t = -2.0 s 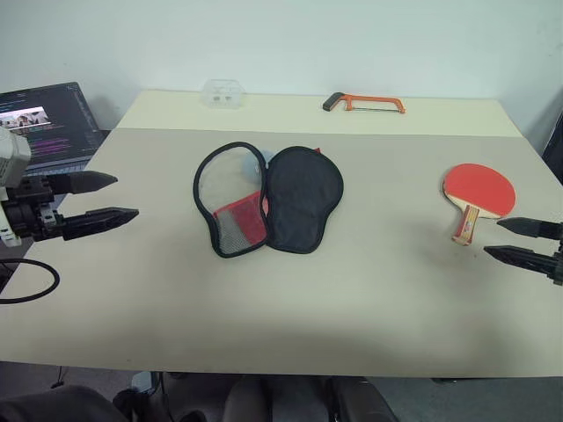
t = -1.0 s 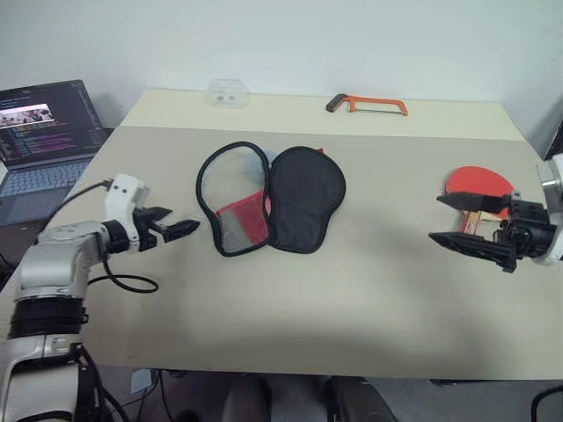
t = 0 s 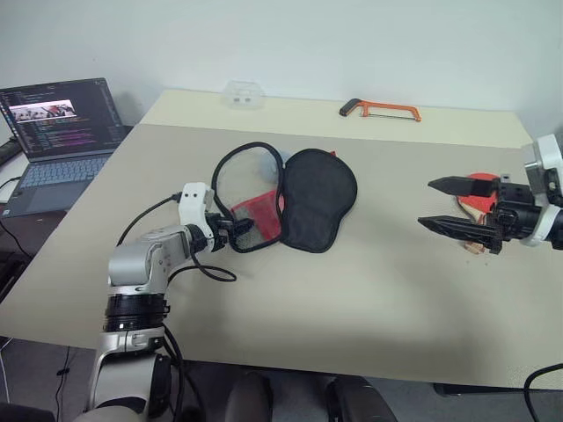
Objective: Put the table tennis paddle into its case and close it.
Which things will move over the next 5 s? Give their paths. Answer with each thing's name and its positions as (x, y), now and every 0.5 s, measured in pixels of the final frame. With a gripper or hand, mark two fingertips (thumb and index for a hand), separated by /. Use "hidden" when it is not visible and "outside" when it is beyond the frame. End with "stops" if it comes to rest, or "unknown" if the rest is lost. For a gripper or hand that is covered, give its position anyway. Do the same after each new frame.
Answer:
red and black paddle case: (285, 197) (311, 195) (336, 193) (355, 183) (339, 171) (344, 171) (355, 167) (367, 166) (379, 171) (372, 180) (367, 183)
blue and white plush keychain: (276, 166) (281, 166) (286, 165) (288, 167) (289, 167) (293, 167) (301, 166) hidden (311, 169) stops
left gripper: (239, 223)/(253, 222) (261, 215)/(269, 213) (283, 207)/(285, 204) (304, 192)/(306, 190) (289, 178)/(293, 178) (299, 180)/(304, 179) (315, 176)/(319, 175) (331, 172)/(336, 173) (340, 176)/(346, 179) (336, 184)/(350, 191) (319, 180)/(342, 192)
right gripper: (428, 184)/(417, 220) (425, 182)/(414, 217) (423, 179)/(412, 214) (423, 178)/(411, 213) (423, 178)/(411, 213) (425, 178)/(412, 214) (427, 178)/(414, 215) (427, 178)/(415, 214) (424, 178)/(411, 214) (422, 179)/(410, 215) (435, 169)/(415, 198)

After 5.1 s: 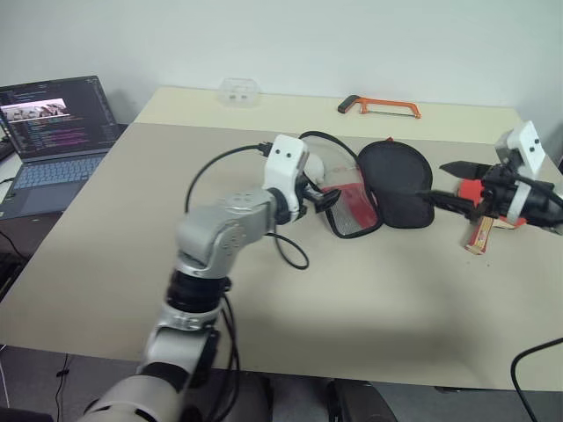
red table tennis paddle: (489, 206) (487, 204) (486, 203) (485, 202) (481, 199) (475, 191) (433, 146) (390, 155) (383, 162) (378, 167) (382, 169)
red and black paddle case: (366, 184) (364, 183) (363, 183) (363, 183) (361, 182) (359, 181) stops
blue and white plush keychain: (307, 170) (305, 169) (304, 169) (304, 169) (302, 169) (300, 168) stops
left gripper: (315, 178)/(340, 192) (304, 181)/(329, 207) (302, 187)/(325, 217) (296, 190)/(320, 219) (292, 189)/(317, 217) (290, 188)/(315, 215) (287, 187)/(313, 214) (286, 189)/(312, 215) stops
right gripper: (439, 167)/(416, 193) (478, 176)/(455, 189) (492, 191)/(472, 198) (489, 202)/(462, 207) (483, 207)/(457, 210) (477, 202)/(463, 201) (441, 164)/(430, 165) (401, 171)/(389, 172) (397, 176)/(385, 178) (394, 181)/(382, 183) (398, 184)/(385, 185)

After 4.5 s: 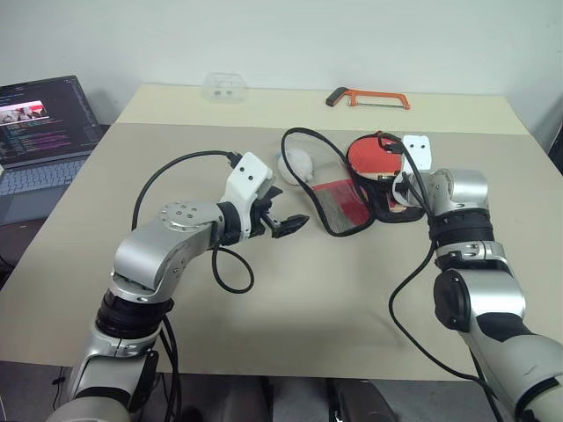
red table tennis paddle: (378, 167) (382, 169) (385, 171) (387, 171) (390, 173) stops
red and black paddle case: (354, 180) (355, 180) (356, 179) (358, 180) (361, 182) (362, 182) (366, 180) (370, 178) (383, 174) (390, 178) (391, 180)
left gripper: (283, 191)/(310, 217) (282, 191)/(309, 217) (280, 190)/(307, 217) (269, 189)/(295, 215) (265, 192)/(290, 219) (281, 194)/(303, 219) (299, 188)/(320, 210) (317, 182)/(336, 201) (346, 167)/(363, 180) (367, 155)/(382, 165) (356, 144)/(369, 164)
right gripper: (394, 181)/(382, 183) (398, 184)/(385, 185) (404, 184)/(387, 186) (430, 166)/(397, 176) (467, 150)/(442, 181) (479, 185)/(462, 214) (482, 185)/(464, 214) (484, 184)/(466, 214) (483, 185)/(462, 212) (478, 182)/(454, 205) (458, 179)/(438, 188)

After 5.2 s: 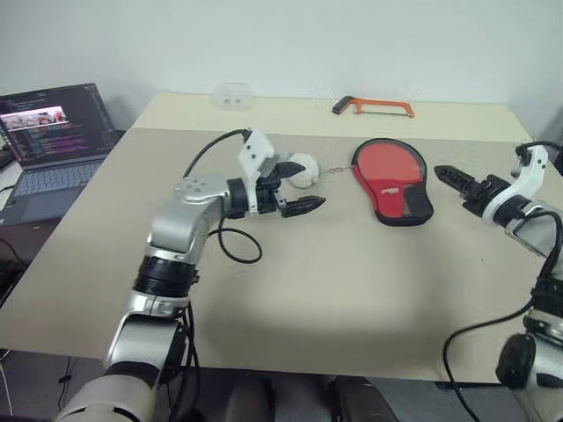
red table tennis paddle: (392, 176) (392, 175) (393, 175) (386, 173) (378, 172) (374, 172) (364, 195) (348, 233) (342, 262) (338, 280) (339, 284)
red and black paddle case: (392, 180) (392, 180) (393, 179) (386, 178) (379, 177) (375, 176) (365, 200) (349, 240) (343, 270) (339, 289) (340, 293)
blue and white plush keychain: (303, 171) (302, 170) (302, 170) (297, 170) (291, 170) (289, 170) (289, 170) (292, 171) (296, 186) (300, 197) (303, 199)
left gripper: (305, 168)/(325, 200) (293, 184)/(313, 216) (287, 194)/(307, 226) (287, 196)/(308, 229) (287, 196)/(307, 229) (285, 195)/(306, 229) (286, 199)/(306, 232) (287, 203)/(305, 236) (289, 205)/(306, 239) stops
right gripper: (437, 167)/(434, 170) (432, 180)/(441, 199) (426, 190)/(437, 214) (412, 192)/(420, 215) (400, 189)/(406, 211) (394, 187)/(397, 206) (378, 215)/(380, 230) (362, 262)/(364, 275) (354, 299)/(355, 312) (347, 324)/(349, 336) (349, 326)/(350, 348)

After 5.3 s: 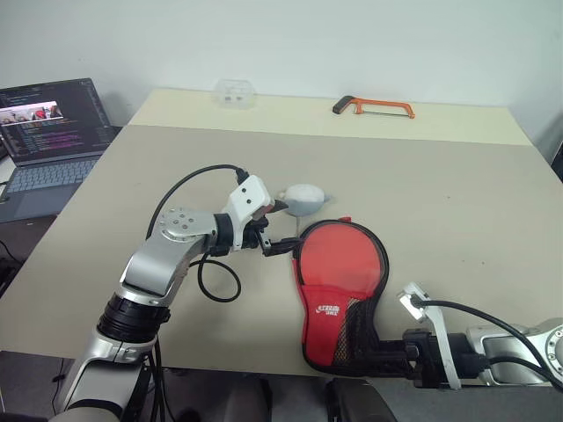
blue and white plush keychain: (304, 200) (309, 199) (315, 198) (314, 197) (319, 195) (318, 191) (334, 182) (363, 176) (398, 201) (403, 234) (396, 224)
white handheld controller: hidden hidden hidden hidden hidden hidden hidden (28, 180) (37, 271) (4, 299) hidden
left gripper: (289, 207)/(304, 241) (284, 191)/(304, 223) (288, 166)/(310, 193) (308, 180)/(324, 207) (315, 187)/(327, 212) (316, 190)/(322, 200) (331, 181)/(336, 190) (360, 173)/(363, 182) (396, 196)/(396, 206) (399, 224)/(396, 239) (387, 198)/(389, 229)
right gripper: (352, 325)/(352, 358) (406, 285)/(402, 327) (335, 220)/(314, 246) (332, 233)/(308, 254) (335, 231)/(311, 251) (352, 231)/(326, 251) (348, 237)/(323, 261) (340, 242)/(315, 268) (335, 249)/(310, 274) (330, 252)/(302, 276) (330, 251)/(303, 275)
human hand: outside outside outside outside outside outside outside (9, 213)/(67, 180) (12, 317)/(90, 267) (0, 312)/(42, 289) outside

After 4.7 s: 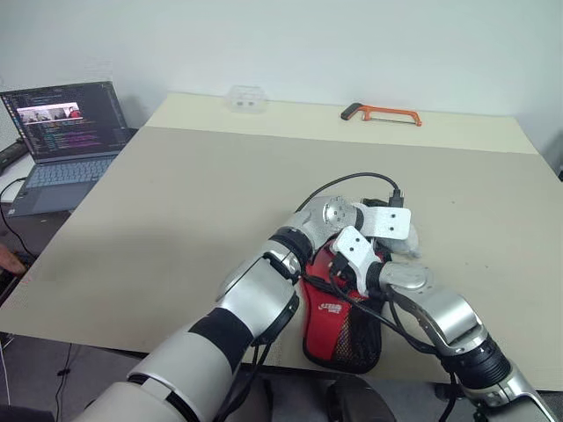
red and black paddle case: (345, 293) (343, 294) (343, 294) (344, 294) (346, 294) (347, 295) (347, 295) (347, 295) (351, 296) (353, 298) (354, 300)
blue and white plush keychain: (400, 240) (393, 214) (393, 211) (394, 211) (397, 212) (398, 213) (395, 211) (400, 207) (443, 211) (457, 276) (464, 315)
left gripper: (398, 224)/(393, 250) (381, 180)/(385, 215) (366, 198)/(372, 235) (351, 225)/(358, 263) (348, 236)/(362, 270) (350, 238)/(365, 272) (354, 240)/(369, 275) (357, 240)/(372, 276) (362, 242)/(376, 278) stops
right gripper: (329, 251)/(302, 275) (331, 251)/(304, 275) (364, 213)/(342, 243) (403, 170)/(385, 206) (403, 177)/(388, 207) (396, 189)/(385, 219) (388, 197)/(384, 221) (392, 200)/(391, 212) (435, 201)/(436, 215) (453, 265)/(454, 280) (458, 332)/(460, 348)

